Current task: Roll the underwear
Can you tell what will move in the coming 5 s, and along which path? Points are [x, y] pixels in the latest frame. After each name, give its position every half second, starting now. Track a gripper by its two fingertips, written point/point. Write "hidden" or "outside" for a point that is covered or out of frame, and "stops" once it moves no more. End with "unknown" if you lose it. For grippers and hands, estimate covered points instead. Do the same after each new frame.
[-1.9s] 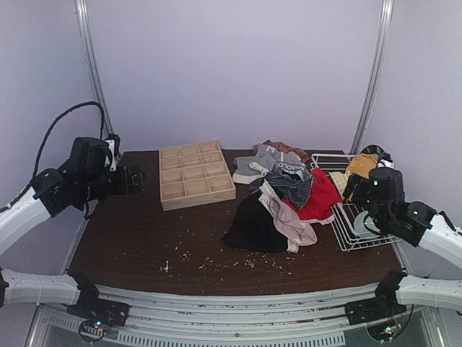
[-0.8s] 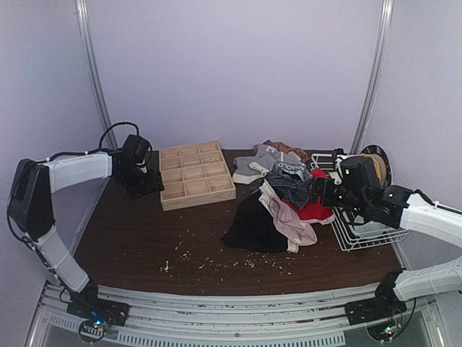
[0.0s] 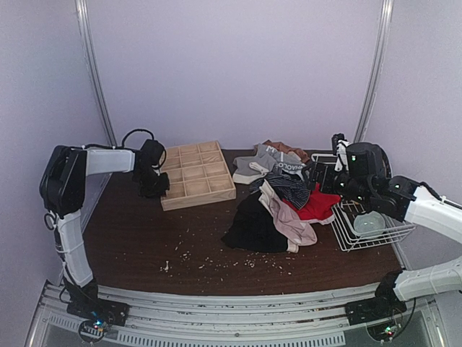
wooden compartment tray: [195, 176] [183, 179] [151, 179] [140, 175] [145, 170] [148, 168] stops
pink underwear with cream waistband: [288, 218] [288, 218] [288, 218] [288, 218] [288, 218] [288, 218] [288, 218] [288, 218] [301, 197] [306, 188] [305, 189]
black underwear with cream waistband: [260, 225] [260, 225] [260, 225] [260, 225] [260, 225] [260, 225] [260, 225] [260, 225] [261, 226] [257, 216] [250, 200]
left gripper: [161, 197]/[168, 192] [151, 201]/[156, 198] [130, 207]/[133, 205] [138, 202]/[141, 201] [154, 195]/[158, 195] [160, 191]/[169, 184] [176, 200]/[184, 187] [213, 223]/[211, 212] [244, 227]/[244, 218] [251, 211]/[253, 203] [246, 184]/[247, 178]
right gripper: [305, 187]/[303, 169] [307, 188]/[305, 170] [308, 190]/[305, 171] [306, 190]/[304, 171] [304, 192]/[303, 174] [295, 199]/[293, 180] [283, 209]/[281, 192] [277, 218]/[274, 211] [304, 175]/[303, 170] [315, 158]/[315, 152] [316, 158]/[316, 152]

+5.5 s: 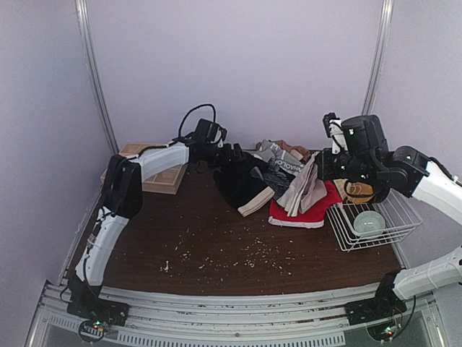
pink underwear with cream waistband: [303, 189] [251, 225] [220, 244] [220, 243] [219, 245] [211, 245] [200, 244] [189, 244] [210, 265] [212, 267] [212, 269]
left gripper: [241, 158]/[241, 153] [198, 190]/[200, 183] [177, 228]/[181, 217] [185, 247]/[188, 235] [188, 247]/[190, 239] [178, 240]/[180, 233] [164, 232]/[167, 224] [149, 223]/[155, 215] [157, 256]/[161, 242] [159, 271]/[160, 254] [162, 271]/[167, 259]
right gripper: [317, 158]/[317, 153] [269, 199]/[267, 193] [257, 228]/[253, 213] [249, 251]/[242, 233] [234, 263]/[230, 249] [232, 255]/[230, 243] [234, 241]/[231, 232] [235, 227]/[233, 220] [254, 262]/[244, 247] [208, 281]/[193, 265] [203, 282]/[188, 267]

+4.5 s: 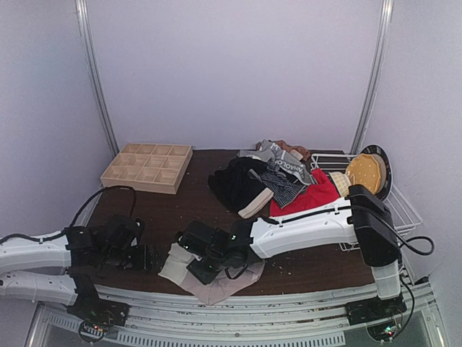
pink underwear with cream waistband: [212, 267] [212, 269] [214, 268] [218, 261] [222, 250] [220, 247] [211, 250] [203, 253] [203, 253] [206, 251] [206, 251]
left gripper: [159, 272]/[160, 255] [162, 271]/[168, 260] [167, 270]/[176, 262] [172, 264]/[180, 258] [176, 256]/[181, 252] [171, 253]/[174, 248] [158, 255]/[161, 247] [151, 254]/[154, 245] [171, 252]/[174, 248] [175, 259]/[179, 255] [184, 243]/[189, 237]
right gripper: [203, 283]/[188, 267] [203, 282]/[188, 267] [204, 266]/[192, 251] [211, 241]/[204, 227] [222, 216]/[218, 208] [225, 204]/[221, 195] [220, 202]/[213, 189] [212, 210]/[203, 194] [203, 230]/[195, 217] [216, 208]/[210, 199] [233, 216]/[227, 202]

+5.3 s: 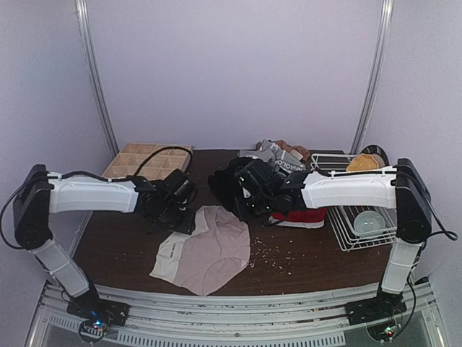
pink underwear with cream waistband: [206, 251] [206, 251] [206, 252] [206, 252] [206, 252] [204, 250] [199, 246] [195, 247] [195, 247] [201, 251] [206, 254]
left gripper: [189, 234]/[195, 228] [205, 231]/[211, 222] [207, 233]/[212, 227] [209, 233]/[214, 228] [210, 231]/[214, 227] [194, 220]/[198, 218] [162, 220]/[166, 218] [155, 209]/[164, 203] [172, 233]/[179, 225] [183, 263]/[190, 257] [185, 275]/[190, 270]
right gripper: [241, 220]/[236, 204] [250, 226]/[246, 208] [253, 228]/[248, 210] [255, 231]/[250, 212] [256, 232]/[252, 213] [252, 244]/[246, 228] [247, 250]/[242, 236] [246, 252]/[242, 239] [244, 254]/[238, 238] [248, 258]/[242, 241] [253, 264]/[247, 248]

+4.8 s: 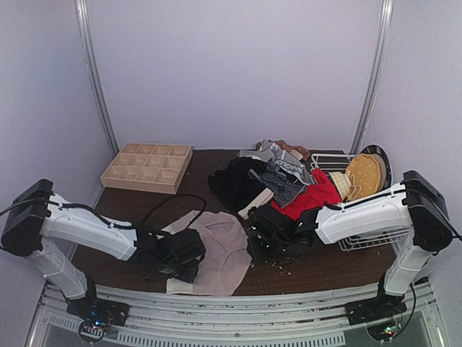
pink underwear with cream waistband: [206, 254] [206, 254] [210, 254] [210, 252] [210, 251] [212, 249] [211, 244] stops
left gripper: [189, 283]/[194, 280] [174, 257]/[180, 248] [171, 267]/[176, 260] [170, 265]/[176, 255] [170, 260]/[177, 248] [176, 242]/[181, 235] [172, 231]/[177, 226] [170, 248]/[177, 240] [174, 275]/[184, 266] [179, 301]/[190, 292] [176, 302]/[188, 293]
right gripper: [253, 262]/[248, 246] [251, 270]/[244, 254] [253, 262]/[248, 246] [248, 275]/[240, 259] [241, 287]/[231, 271] [231, 293]/[222, 280] [233, 290]/[225, 277] [233, 277]/[224, 262] [245, 268]/[239, 253] [257, 260]/[254, 245] [256, 259]/[253, 245]

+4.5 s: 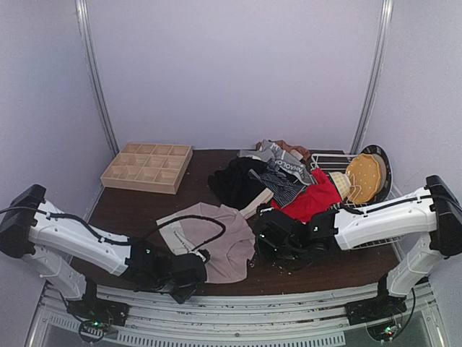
pink underwear with cream waistband: [209, 242] [209, 243] [209, 243] [209, 244] [209, 242] [208, 237] [210, 235] [210, 234] stops
left gripper: [179, 304]/[191, 295] [175, 302]/[187, 292] [171, 301]/[184, 290] [168, 299]/[181, 287] [169, 289]/[183, 273] [168, 268]/[175, 261] [172, 250]/[181, 235] [173, 245]/[183, 227] stops
right gripper: [258, 259]/[256, 244] [256, 260]/[253, 246] [254, 260]/[251, 247] [252, 261]/[248, 248] [251, 265]/[245, 251] [246, 264]/[238, 250] [239, 265]/[228, 251] [236, 289]/[221, 274] [229, 284]/[216, 273] [228, 277]/[216, 266] [227, 257]/[216, 248]

